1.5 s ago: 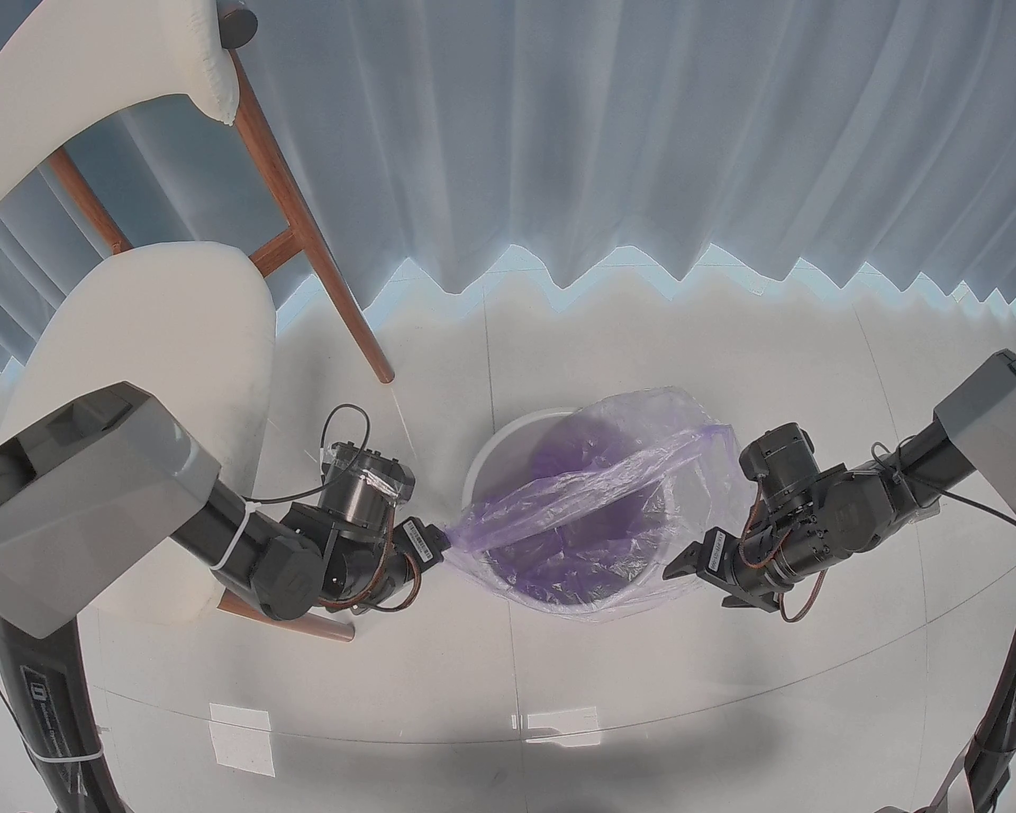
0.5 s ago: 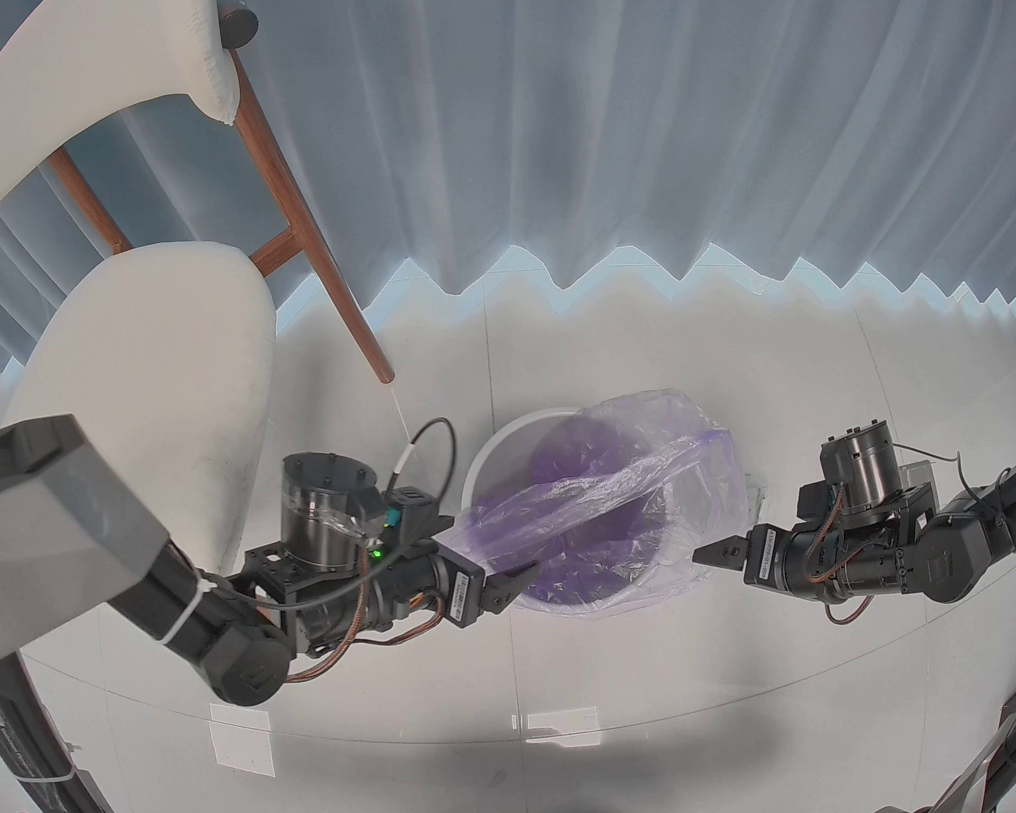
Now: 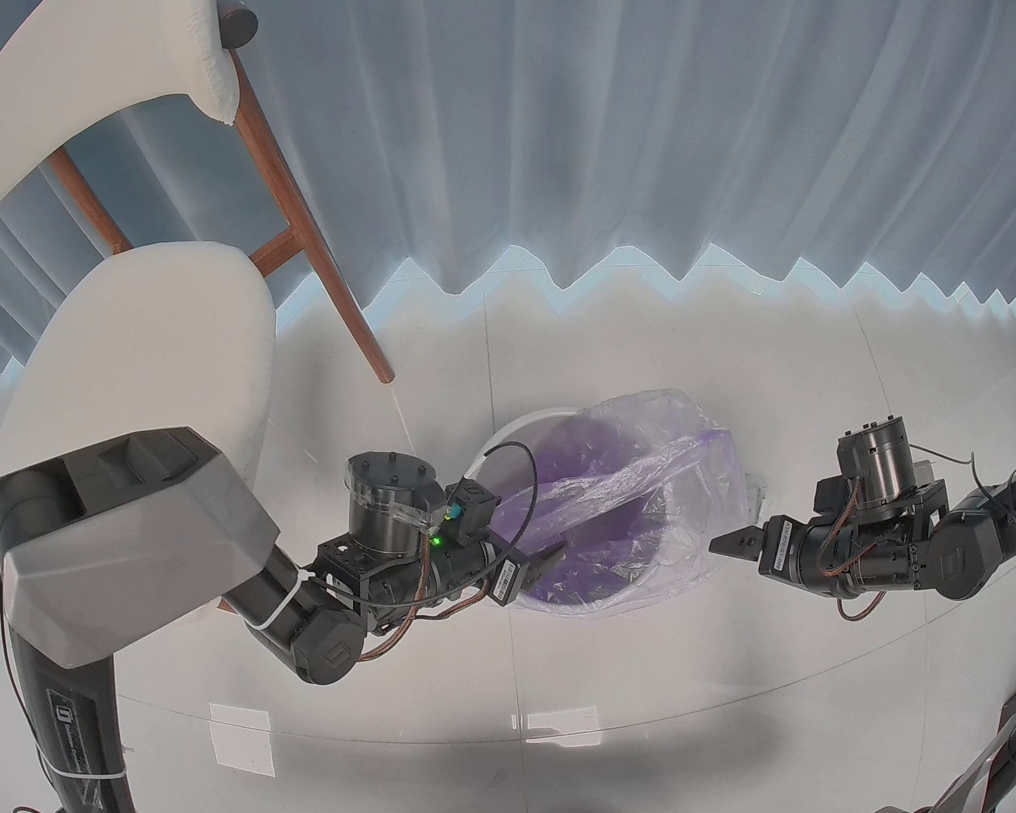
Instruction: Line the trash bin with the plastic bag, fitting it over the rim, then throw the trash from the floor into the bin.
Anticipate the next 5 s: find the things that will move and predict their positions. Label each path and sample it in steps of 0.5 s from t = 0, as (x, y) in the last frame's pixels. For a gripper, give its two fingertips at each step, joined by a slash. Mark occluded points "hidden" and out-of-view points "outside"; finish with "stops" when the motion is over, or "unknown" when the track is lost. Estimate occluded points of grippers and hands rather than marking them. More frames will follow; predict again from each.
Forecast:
purple plastic bag: (599, 505) (597, 504) (596, 503) (595, 502) (586, 498) (577, 494) (568, 491) (566, 496) (566, 502) (569, 509) (572, 516)
robot's left gripper: (501, 502)/(561, 544) (521, 513)/(525, 516) (518, 494)/(522, 497) (502, 459)/(506, 460) (476, 395)/(479, 393) (453, 411)/(455, 408) (440, 429)/(442, 426) (445, 432)/(447, 428) (440, 418)/(441, 415) (441, 460)/(443, 457) (447, 485)/(449, 482)
robot's right gripper: (716, 552)/(779, 574) (705, 486)/(764, 503) (702, 469)/(750, 470) (714, 438)/(717, 439) (695, 403)/(697, 406) (676, 392)/(678, 395) (656, 405)/(658, 408) (648, 428)/(650, 431) (647, 441)/(649, 444) (648, 448)/(650, 451) (657, 460)/(659, 462)

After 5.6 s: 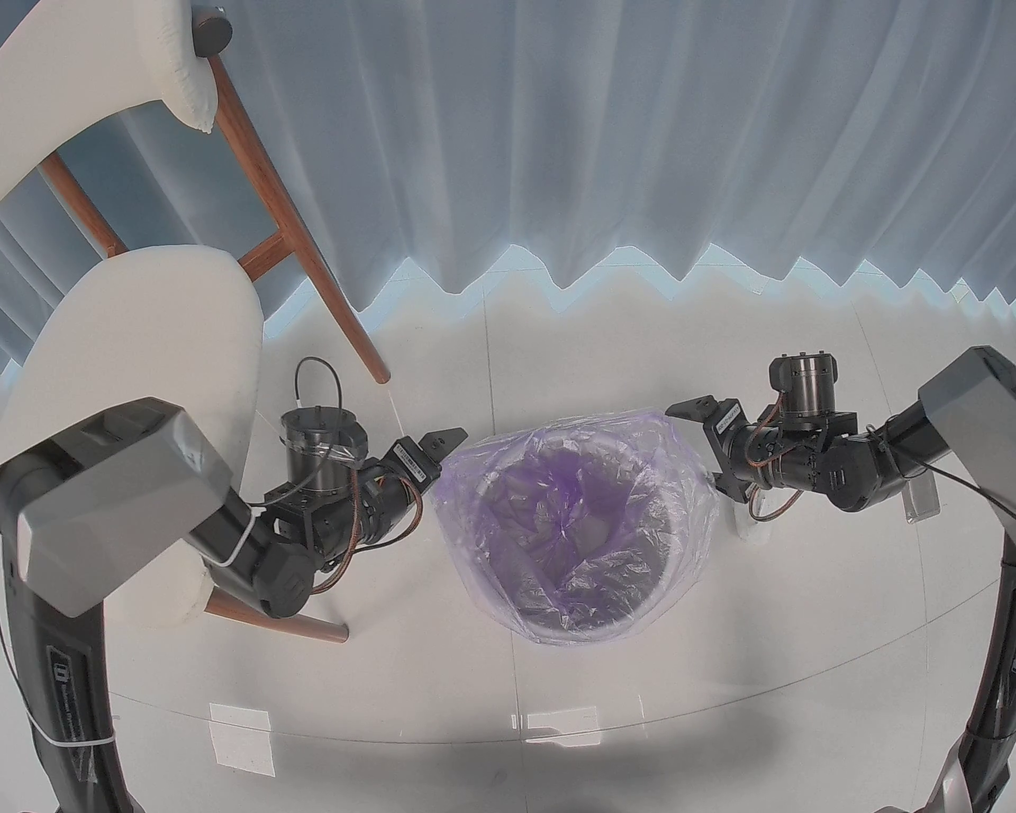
robot's left gripper: (419, 488)/(464, 437) (446, 549)/(504, 500) (456, 591)/(519, 550) (475, 577)/(509, 554) (450, 583)/(454, 581) (442, 612)/(445, 611) (452, 600)/(455, 598) (455, 599)/(458, 598) (459, 602)/(462, 601) (473, 583)/(477, 582) (465, 589)/(490, 583)
robot's right gripper: (670, 419)/(702, 480) (707, 440)/(740, 506) (724, 440)/(756, 509) (725, 437)/(756, 506) (725, 443)/(756, 512) (727, 453)/(760, 520) (722, 458)/(751, 520) (687, 473)/(716, 527) (699, 517)/(701, 520) (699, 516)/(701, 518) (686, 510)/(709, 533)

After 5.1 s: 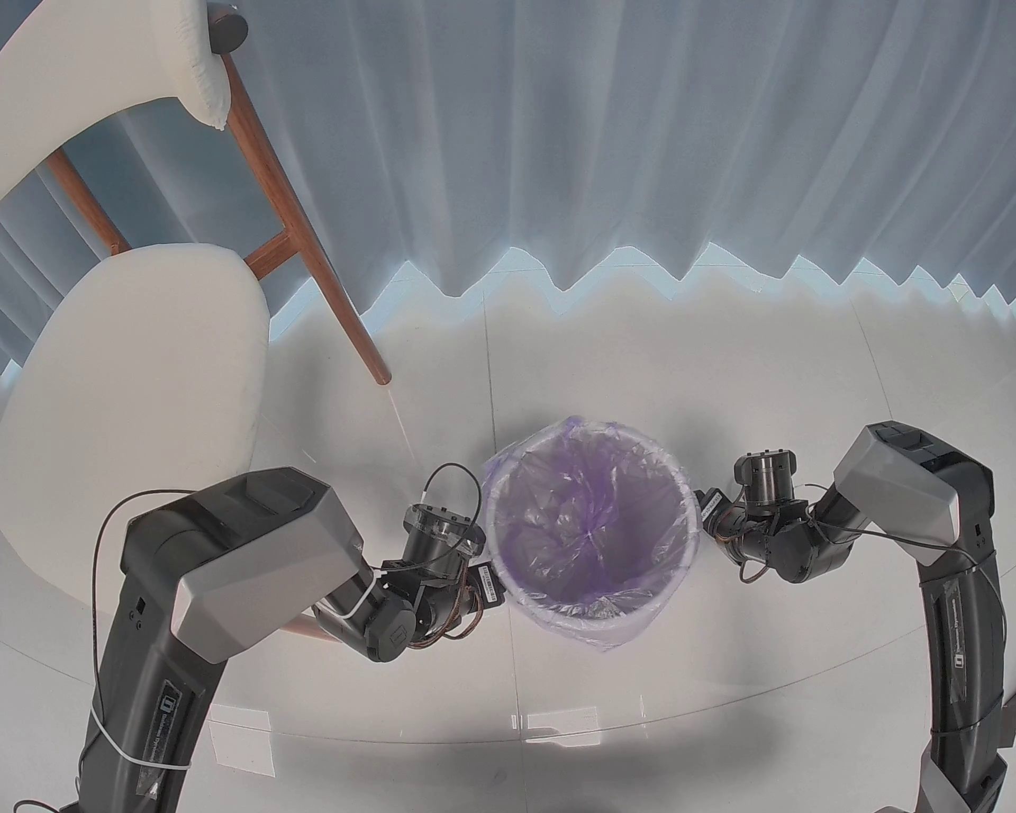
purple plastic bag: (591, 530) (599, 524) (599, 524) (599, 524) (599, 524) (599, 524) (599, 524) (594, 522) (565, 568) (568, 529) (559, 528)
white round trash bin: (592, 527) (599, 521) (599, 521) (599, 521) (599, 521) (599, 521) (599, 521) (595, 519) (571, 567) (568, 546) (559, 534)
robot's left gripper: (453, 590)/(505, 576) (411, 600)/(483, 581) (353, 548)/(426, 520) (243, 470)/(312, 445) (106, 492)/(163, 475) (75, 495)/(127, 479) (65, 469)/(113, 451) (58, 471)/(110, 453) (76, 448)/(132, 428) (114, 448)/(175, 436) (123, 460)/(185, 451)
robot's right gripper: (681, 503)/(717, 539) (710, 520)/(752, 562) (750, 488)/(791, 538) (736, 511)/(777, 557) (683, 566)/(733, 600) (647, 549)/(698, 605) (622, 561)/(672, 615) (630, 594)/(639, 604) (658, 588)/(667, 590) (652, 518)/(659, 516) (630, 499)/(663, 487)

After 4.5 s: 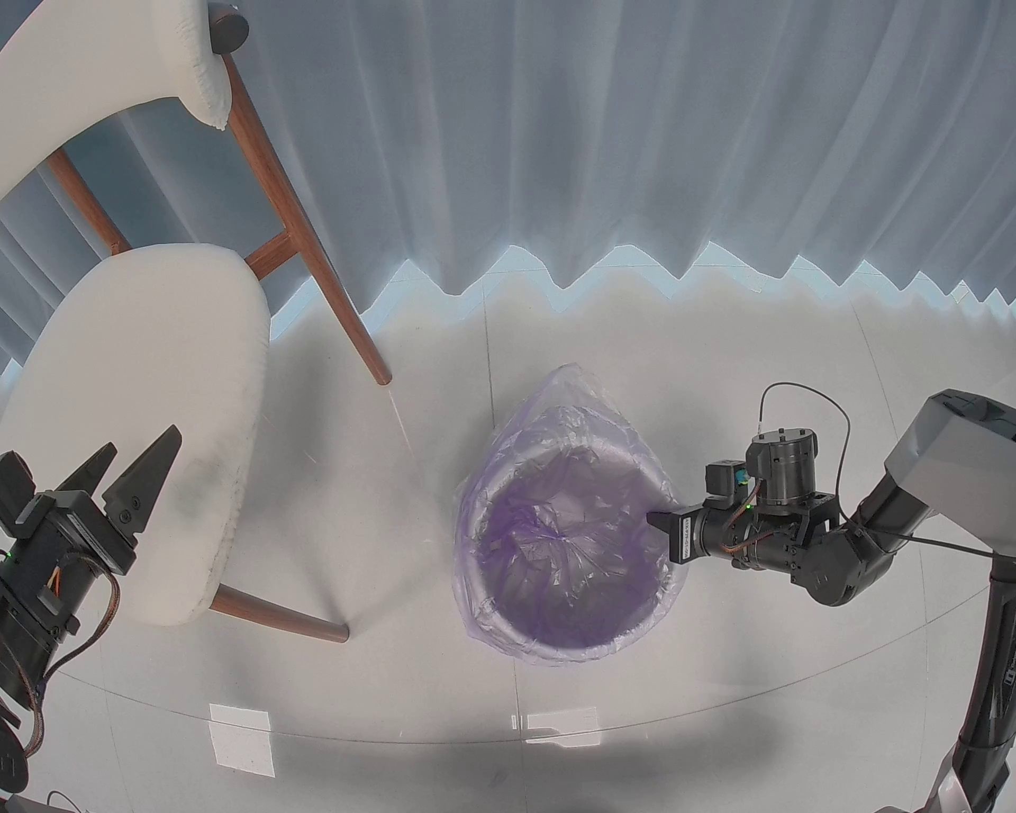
white round trash bin: (568, 546) (559, 534) (554, 527) (554, 527) (554, 527) (554, 527) (554, 527) (554, 527) (554, 527) (559, 523) (568, 516)
robot's left gripper: (114, 448)/(175, 436) (123, 460)/(185, 451) (203, 501)/(271, 504) (353, 608)/(438, 614) (398, 617)/(476, 612) (373, 637)/(443, 632) (404, 598)/(461, 591) (435, 607)/(438, 606) (425, 607)/(433, 607) (408, 594)/(475, 585) (422, 591)/(488, 581)
robot's right gripper: (652, 518)/(659, 516) (630, 499)/(663, 487) (643, 456)/(699, 444) (752, 397)/(804, 410) (816, 363)/(861, 390) (828, 362)/(871, 392) (830, 362)/(873, 392) (829, 378)/(873, 407) (829, 383)/(873, 412) stops

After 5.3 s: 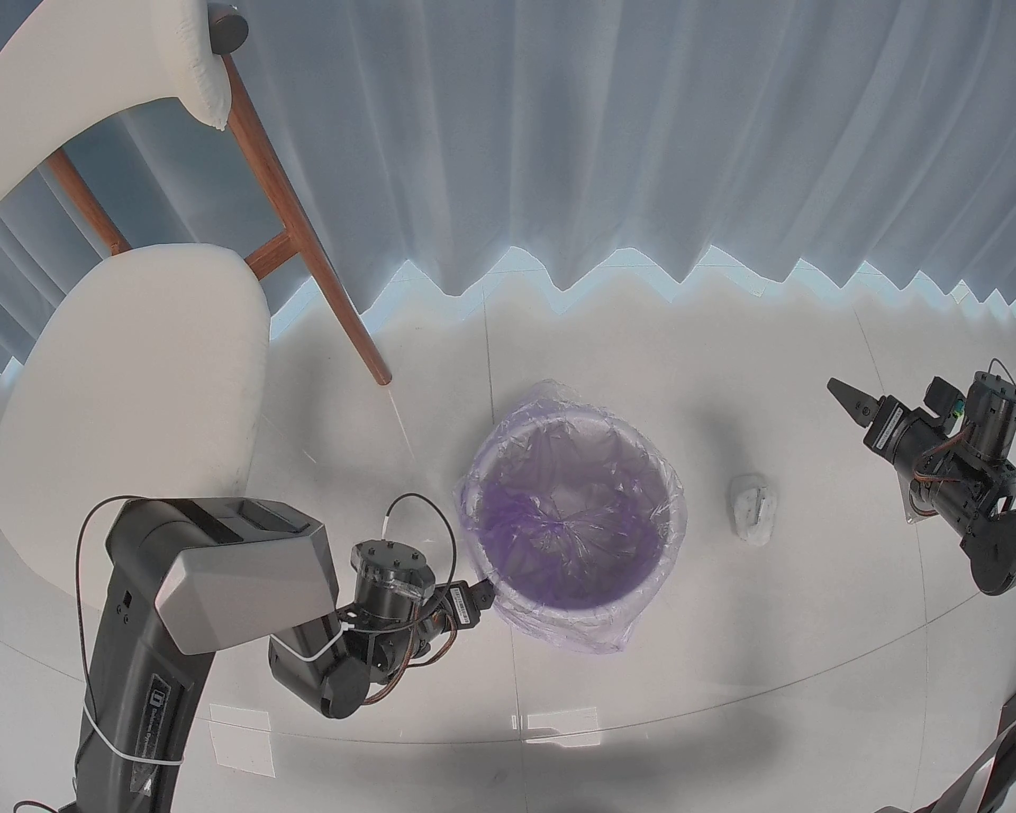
purple plastic bag: (571, 516) (575, 512) (577, 508) (574, 509) (571, 514) (571, 525) (570, 536) (578, 544) (599, 546) (615, 546) (629, 541)
white round trash bin: (573, 511) (577, 507) (579, 503) (578, 503) (577, 508) (576, 518) (574, 529) (582, 537) (605, 543) (620, 546) (622, 546)
robot's left gripper: (429, 591)/(495, 580) (432, 573)/(497, 559) (421, 575)/(485, 557) (402, 596)/(473, 574) (336, 591)/(414, 562) (275, 565)/(339, 528) (262, 566)/(325, 528) (274, 568)/(339, 535) (362, 597)/(447, 593) (371, 606)/(458, 607) (314, 606)/(391, 604)
robot's right gripper: (833, 388)/(877, 417) (834, 392)/(878, 420) (832, 405)/(876, 433) (809, 433)/(851, 469) (683, 528)/(738, 567) (625, 536)/(685, 575) (637, 557)/(646, 562) (662, 532)/(671, 530) (662, 497)/(669, 494) (662, 500)/(698, 481) (669, 452)/(723, 431)

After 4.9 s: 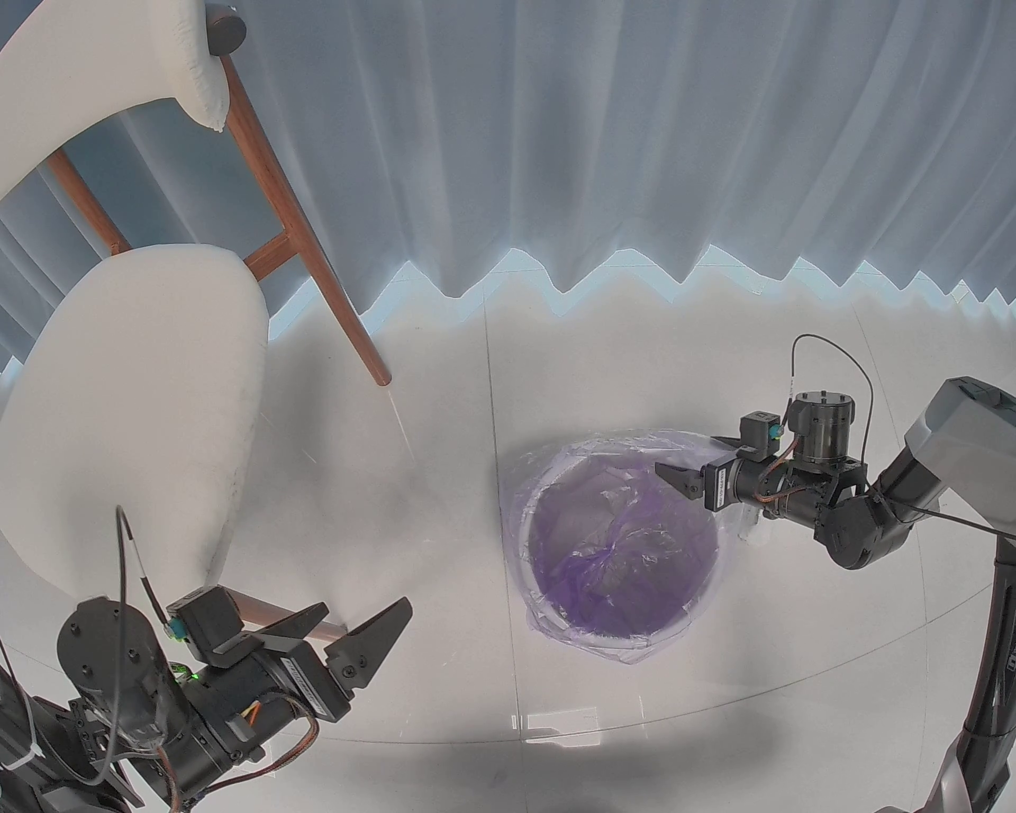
purple plastic bag: (622, 543) (654, 533) (659, 533) (663, 532) (661, 532) (655, 532) (658, 533) (664, 534) (673, 534) (675, 526) (686, 514)
white round trash bin: (621, 546) (625, 543) (639, 535) (652, 527) (656, 523) (654, 521) (654, 521) (659, 522) (671, 525) stops
robot's left gripper: (327, 609)/(406, 609) (293, 597)/(365, 591) (347, 618)/(429, 620) (369, 634)/(455, 640) (408, 624)/(494, 629) (450, 639)/(529, 636) (472, 573)/(541, 558) (497, 554)/(562, 538) (502, 570)/(565, 555) (488, 566)/(553, 551) (479, 561)/(543, 545)
robot's right gripper: (661, 469)/(714, 446) (745, 401)/(791, 413) (826, 426)/(853, 472) (768, 428)/(806, 462) (718, 432)/(760, 462) (722, 438)/(763, 470) (722, 435)/(763, 467) (722, 436)/(762, 468) (729, 429)/(764, 467) (748, 390)/(770, 441) (806, 357)/(816, 418)

